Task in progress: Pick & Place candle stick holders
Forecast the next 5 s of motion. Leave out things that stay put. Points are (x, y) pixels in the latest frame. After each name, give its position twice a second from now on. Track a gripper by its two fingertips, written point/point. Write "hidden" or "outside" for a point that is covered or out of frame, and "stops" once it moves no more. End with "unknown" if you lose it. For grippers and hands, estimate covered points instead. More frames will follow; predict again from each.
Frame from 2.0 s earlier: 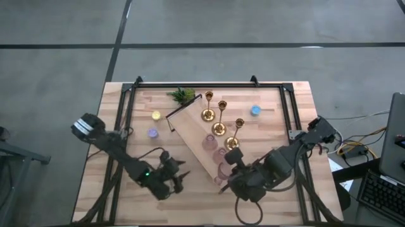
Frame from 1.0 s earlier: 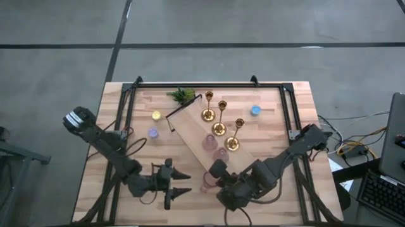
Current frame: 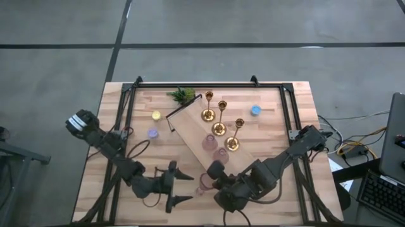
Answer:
pink glass candle holder: (205, 183) (213, 209) (212, 214) (209, 213) (209, 212) (209, 212) (207, 209) (203, 200) (196, 187) (189, 171) (183, 141)
robot's left gripper: (194, 179)/(193, 197) (191, 186)/(189, 206) (195, 200)/(197, 213) (209, 223)/(212, 225) (214, 222)/(217, 224) (216, 223)/(217, 224) (215, 222)/(217, 224) (214, 208)/(216, 213) (208, 187)/(211, 193) (197, 161)/(201, 167) (183, 125)/(188, 131)
robot's right gripper: (214, 186)/(214, 186) (224, 209)/(224, 209) (223, 212)/(223, 212) (220, 209)/(220, 209) (220, 209)/(220, 209) (218, 208)/(218, 208) (217, 207)/(215, 205) (213, 195)/(207, 187) (221, 192)/(215, 182) (228, 193)/(223, 184) (234, 199)/(228, 191)

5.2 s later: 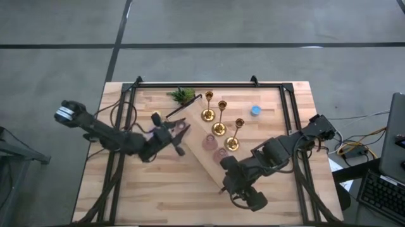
pink glass candle holder: (181, 129) (188, 122) (192, 124) (196, 127) (199, 129) stops
robot's left gripper: (185, 118)/(190, 124) (192, 113)/(196, 118) (200, 116)/(203, 121) (201, 116)/(205, 121) (202, 117)/(207, 126) (186, 123)/(191, 133) (171, 130)/(175, 140) (169, 136)/(173, 145) (168, 136)/(172, 145) stops
robot's right gripper: (233, 199)/(228, 190) (233, 199)/(228, 190) (233, 200)/(228, 192) (233, 200)/(228, 192) (234, 200)/(228, 191) (233, 202)/(229, 196) (234, 207)/(234, 207) (256, 189)/(256, 189) (270, 166)/(270, 166) (275, 160)/(275, 160) (270, 155)/(270, 155)

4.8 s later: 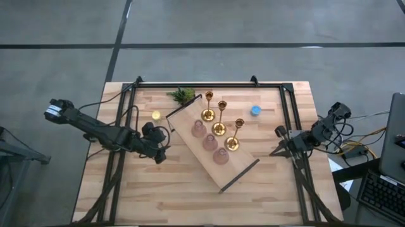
robot's left gripper: (166, 136)/(170, 145) (166, 136)/(170, 145) (166, 137)/(170, 146) (166, 137)/(170, 146) (155, 139)/(159, 148) (153, 138)/(155, 147) (152, 134)/(154, 141) (150, 134)/(152, 141) (152, 136)/(153, 140) (153, 139)/(153, 140) (161, 150)/(161, 150)
robot's right gripper: (270, 156)/(270, 156) (269, 152)/(269, 152) (266, 136)/(266, 136) (263, 138)/(263, 138) (260, 139)/(260, 139) stops

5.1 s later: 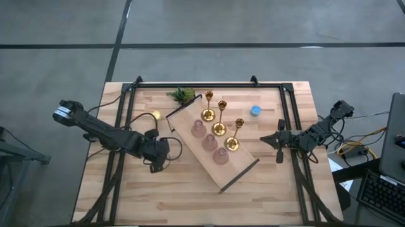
purple candle: hidden (174, 147) (186, 142) (190, 143) hidden hidden (191, 139) stops
robot's left gripper: (163, 151)/(163, 152) (175, 152)/(175, 152) (185, 145)/(185, 146) (192, 146)/(192, 146) (194, 144)/(194, 145) (194, 141)/(194, 144) (193, 138)/(193, 145) (169, 133)/(170, 140) (154, 126)/(155, 132) (157, 121)/(158, 127) (156, 118)/(157, 123)

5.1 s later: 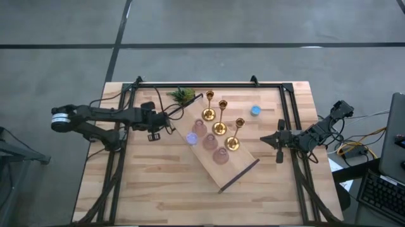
yellow candle: hidden hidden hidden hidden hidden hidden hidden (171, 161) (192, 166) hidden hidden
robot's left gripper: (155, 116)/(156, 122) (158, 117)/(160, 122) (156, 114)/(157, 119) (156, 116)/(157, 121) (156, 119)/(156, 120) (159, 126)/(159, 126) (161, 146)/(161, 146) (170, 167)/(170, 167) (190, 174)/(190, 174) (201, 159)/(201, 159) (202, 156)/(202, 157)

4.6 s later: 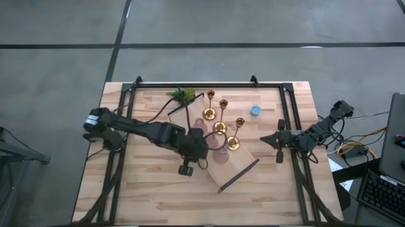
robot's left gripper: (201, 157)/(201, 157) (203, 155)/(202, 157) (197, 160)/(196, 164) (189, 179)/(188, 183) (181, 176)/(175, 185) (185, 178)/(179, 189) stops
robot's right gripper: (260, 139)/(260, 139) (260, 139)/(260, 139) (260, 139)/(260, 139) (260, 139)/(260, 139) (261, 137)/(261, 137) (259, 131)/(260, 129) (258, 126)/(262, 120) (263, 115)/(269, 112) (261, 108)/(266, 106) (261, 108)/(264, 107) (258, 109)/(262, 107)

